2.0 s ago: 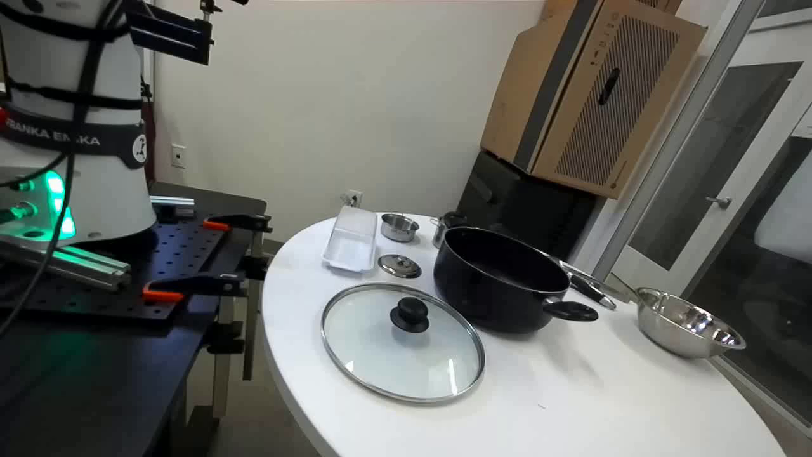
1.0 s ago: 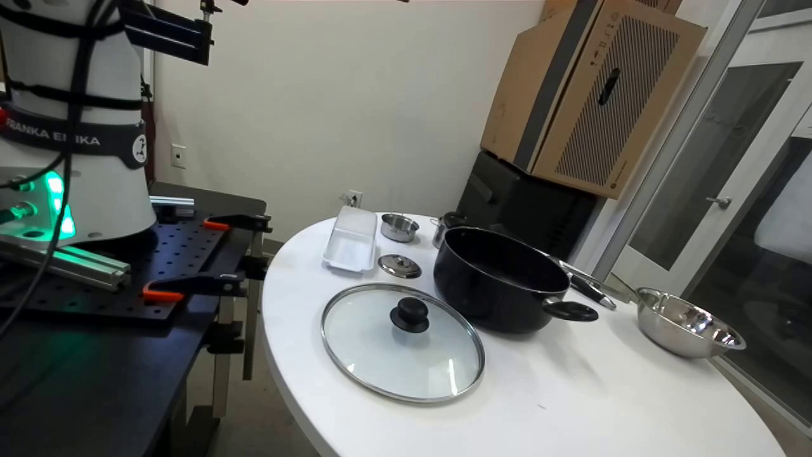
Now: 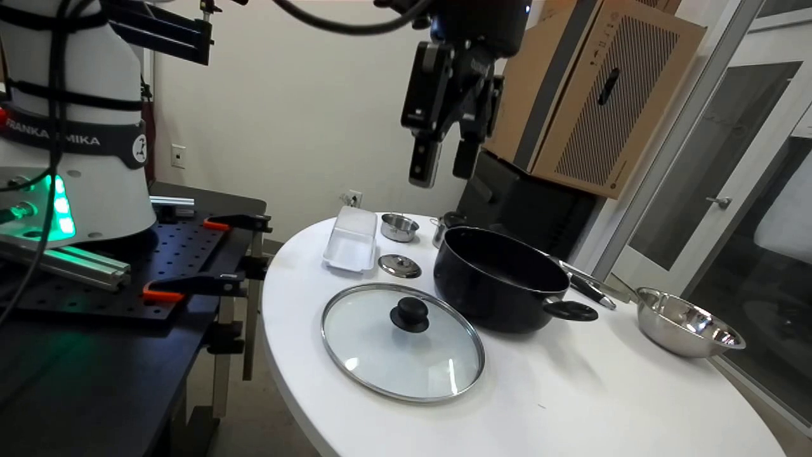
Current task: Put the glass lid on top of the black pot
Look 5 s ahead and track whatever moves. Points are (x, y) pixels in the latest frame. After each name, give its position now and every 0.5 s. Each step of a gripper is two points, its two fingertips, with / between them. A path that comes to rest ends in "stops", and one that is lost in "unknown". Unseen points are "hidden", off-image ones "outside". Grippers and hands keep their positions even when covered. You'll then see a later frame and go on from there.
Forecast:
gripper: (424, 188)/(462, 181) (423, 235)/(454, 225) (433, 224)/(460, 217) (398, 257)/(422, 246) (374, 310)/(400, 293) (393, 321)/(415, 302) (399, 321)/(418, 301) (399, 323)/(416, 303) (404, 327)/(414, 314) (407, 327)/(417, 316) (413, 318)/(424, 306)

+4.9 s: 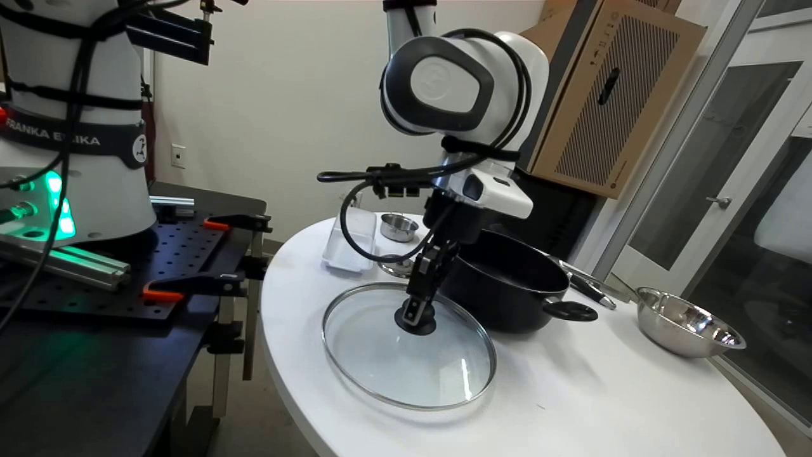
glass lid with black knob: (410, 344) (428, 307) (450, 265) (488, 226) (514, 223) (521, 231) (517, 242) (514, 247) (509, 251) stops
gripper: (411, 322)/(422, 310) (426, 282)/(438, 271) (447, 235)/(457, 228) (488, 199)/(492, 195) (516, 200)/(516, 198) (528, 211)/(526, 209) (523, 225)/(520, 222) (522, 230)/(519, 228) (514, 232)/(511, 230) (513, 240)/(510, 237) (514, 240)/(511, 237)

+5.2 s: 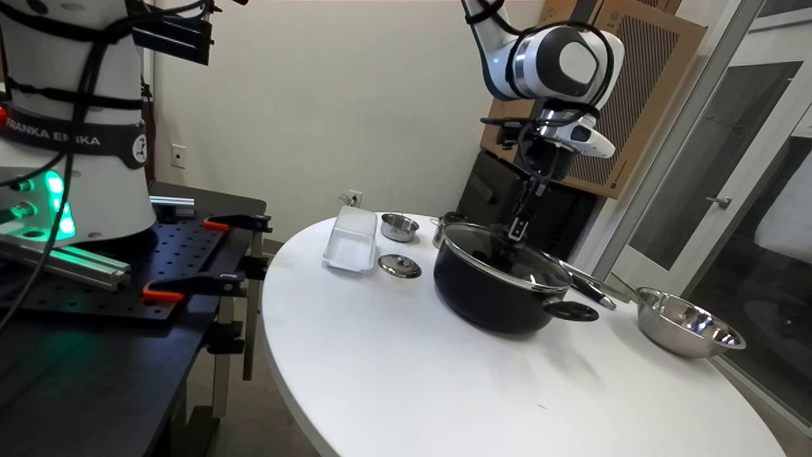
glass lid with black knob: (507, 256) (508, 256) (509, 256) (509, 256) (509, 256) (510, 256) (511, 256) (518, 256) stops
black pot: (504, 279) (504, 279) (505, 279) (505, 279) (505, 279) (506, 278) (506, 278) (515, 277) (518, 276) stops
gripper: (514, 240)/(511, 237) (515, 240)/(512, 238) (521, 237)/(518, 234) (527, 232)/(523, 229) (519, 241)/(517, 238) (516, 244)/(515, 242) (516, 243)/(515, 242) (524, 244)/(523, 241) (528, 243)/(527, 239) stops

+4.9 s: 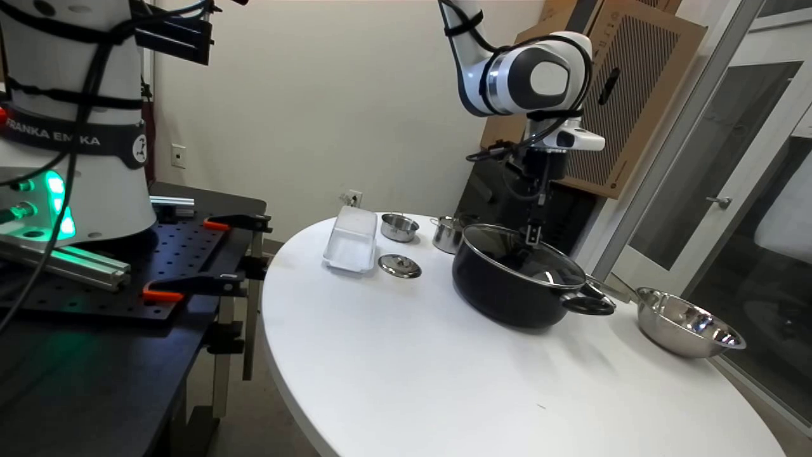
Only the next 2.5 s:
glass lid with black knob: (524, 256) (521, 256) (510, 255) (497, 254) stops
black pot: (521, 275) (518, 277) (508, 276) (494, 274) stops
gripper: (531, 244)/(530, 238) (529, 244)/(528, 238) (518, 243)/(517, 237) (504, 241)/(504, 234) (499, 242)/(500, 232) (504, 219)/(506, 207)

